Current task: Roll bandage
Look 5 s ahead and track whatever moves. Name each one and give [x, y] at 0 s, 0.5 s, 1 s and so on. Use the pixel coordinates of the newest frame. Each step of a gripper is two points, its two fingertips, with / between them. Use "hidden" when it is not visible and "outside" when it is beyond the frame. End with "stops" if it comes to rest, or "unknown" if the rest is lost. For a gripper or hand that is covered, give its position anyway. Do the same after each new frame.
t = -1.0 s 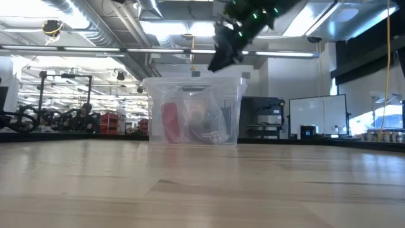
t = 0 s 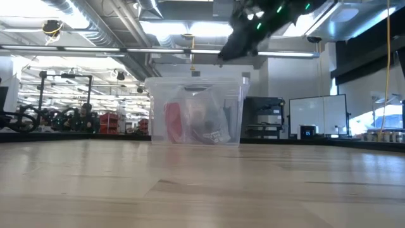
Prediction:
robot's left gripper: outside outside [131, 21]/[130, 21] [116, 37]/[116, 36] [107, 46]/[107, 46] [108, 52]/[108, 52] stops
robot's right gripper: [216, 61]/[221, 63] [262, 7]/[261, 12] [297, 35]/[297, 35] [312, 48]/[312, 48] [315, 59]/[315, 59] stops

